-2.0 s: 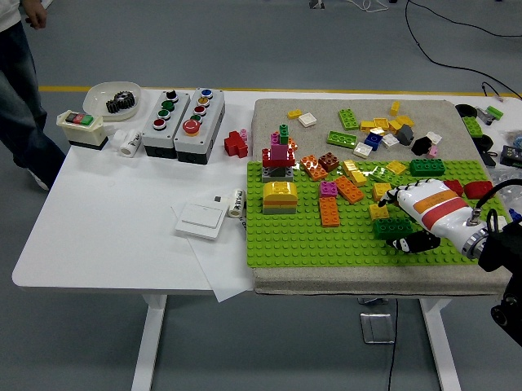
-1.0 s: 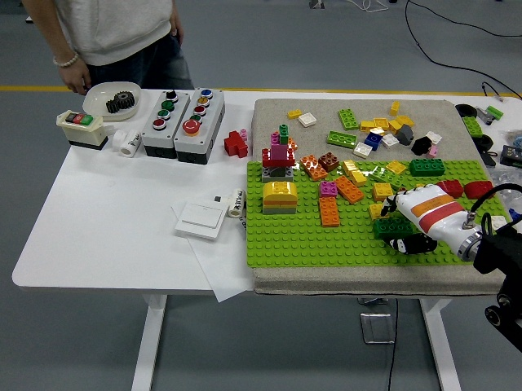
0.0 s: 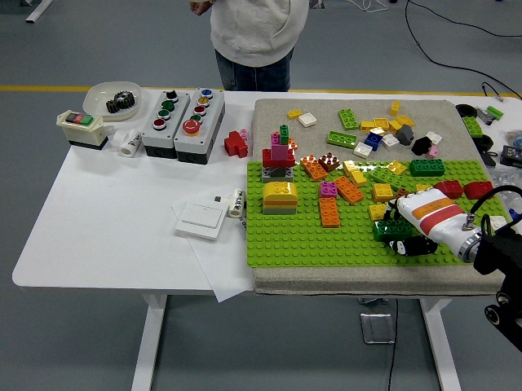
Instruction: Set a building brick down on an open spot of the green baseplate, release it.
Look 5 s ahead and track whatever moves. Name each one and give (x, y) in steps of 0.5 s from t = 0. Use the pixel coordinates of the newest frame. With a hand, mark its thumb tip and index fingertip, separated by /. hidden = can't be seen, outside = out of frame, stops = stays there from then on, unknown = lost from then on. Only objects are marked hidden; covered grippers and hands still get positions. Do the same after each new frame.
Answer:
dark green 2x4 brick: (392, 230) (391, 229) (390, 227) (384, 227) (363, 233) (358, 242) (358, 245) stops
white five-fingered robot hand: (385, 240)/(385, 219) (383, 239)/(383, 218) (381, 237)/(383, 216) (373, 236)/(374, 215) (354, 242)/(353, 221) (350, 252)/(347, 229) (350, 255)/(347, 232) (349, 256)/(346, 234) stops
human hand on the left: (201, 8)/(196, 14) (249, 12)/(247, 20) outside outside outside outside outside (231, 90)/(216, 96) (227, 94)/(201, 94) (224, 96)/(191, 93) (224, 96)/(191, 93)
human hand on the right: outside outside outside outside outside outside outside (418, 86)/(423, 93) (397, 96)/(417, 107) (382, 103)/(412, 116) (381, 103)/(412, 116)

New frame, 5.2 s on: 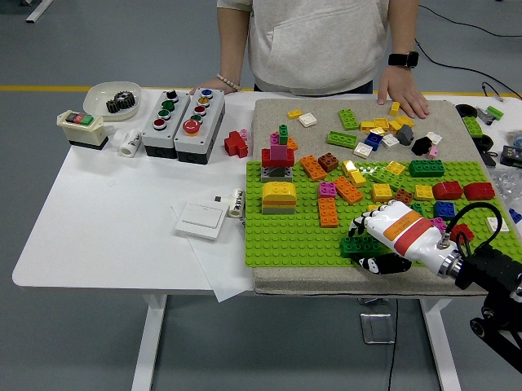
white five-fingered robot hand: (352, 257)/(350, 235) (354, 257)/(346, 228) (356, 259)/(342, 219) (352, 266)/(344, 200) (357, 273)/(354, 235) (358, 275)/(358, 248) (355, 275)/(355, 249) (357, 275)/(357, 250) (360, 278)/(362, 253) (360, 279)/(361, 256) (357, 278)/(358, 255)

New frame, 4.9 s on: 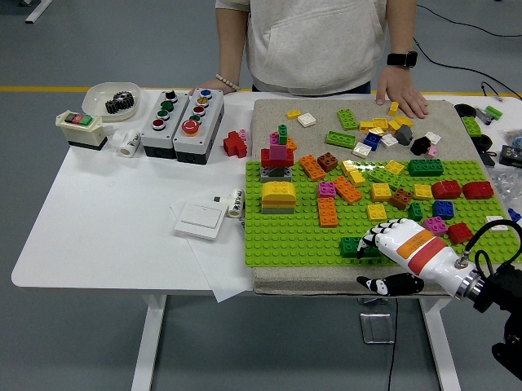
white five-fingered robot hand: (357, 279)/(359, 257) (354, 275)/(354, 248) (370, 245)/(374, 221) (416, 226)/(421, 196) (418, 235)/(422, 203) (424, 244)/(427, 211) (445, 248)/(449, 214) (456, 244)/(461, 212) (455, 247)/(460, 216) (453, 244)/(460, 217) (453, 243)/(459, 217)

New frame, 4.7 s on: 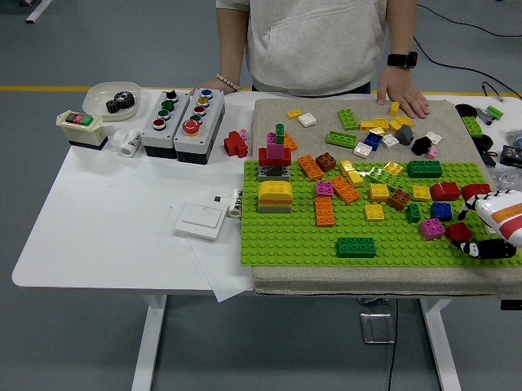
red square brick: (458, 233) (458, 233) (458, 234) (458, 234) (458, 233) (458, 233) (458, 233) (457, 231) (455, 229) (454, 220) (423, 224)
white five-fingered robot hand: (453, 243)/(460, 218) (454, 243)/(459, 216) (456, 245)/(457, 214) (455, 248)/(456, 217) (454, 247)/(459, 220) (455, 245)/(462, 222) (456, 244)/(462, 222) (455, 241)/(461, 220) (452, 238)/(460, 218) (452, 231)/(459, 210) (422, 235)/(427, 213)

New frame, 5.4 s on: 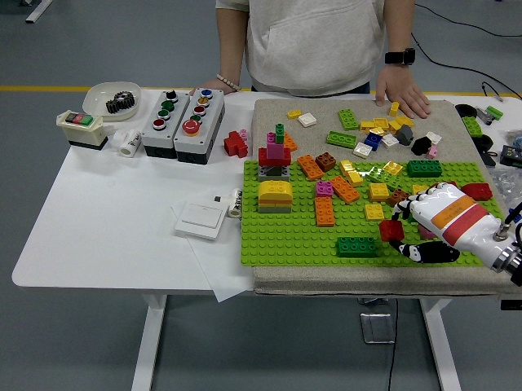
red square brick: (391, 231) (368, 238) (356, 240) (364, 240) (368, 242) stops
white five-fingered robot hand: (391, 242)/(394, 219) (367, 248)/(370, 226) (356, 250)/(359, 227) (364, 251)/(367, 229) (368, 252)/(370, 230) (368, 253)/(370, 231) (368, 251)/(371, 230) (368, 252)/(370, 229) stops
human hand on the right: (379, 105)/(413, 116) (380, 105)/(413, 116) (380, 105)/(413, 116) (380, 105)/(413, 116) (380, 105)/(413, 116) (380, 105)/(413, 116) (380, 105)/(413, 116) (380, 105)/(413, 116) (380, 105)/(413, 116) (383, 102)/(411, 116) (402, 110)/(427, 129)

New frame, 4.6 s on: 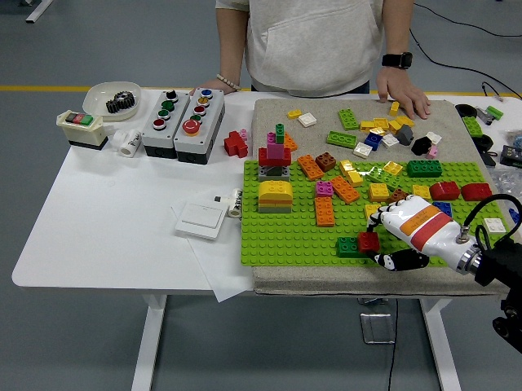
small yellow brick: (394, 108) (393, 110) (391, 113) (391, 115) (390, 116) (392, 112) (397, 112) (425, 121) (424, 126) stops
white five-fingered robot hand: (367, 253)/(369, 231) (368, 257)/(368, 233) (368, 256)/(368, 232) (366, 254)/(365, 229) (365, 253)/(363, 227) (365, 252)/(362, 224) (366, 249)/(360, 209) (367, 266)/(370, 242) (365, 263)/(367, 242) (363, 263)/(364, 242) (362, 264)/(363, 244)
human hand on the right: (383, 102)/(411, 116) (406, 112)/(431, 133) (402, 114)/(431, 134) (400, 116)/(431, 134) (397, 116)/(430, 132) (388, 107)/(424, 124) (397, 103)/(408, 114) (420, 116)/(430, 117) (415, 114)/(428, 125) (407, 115)/(428, 130) (403, 116)/(429, 131)

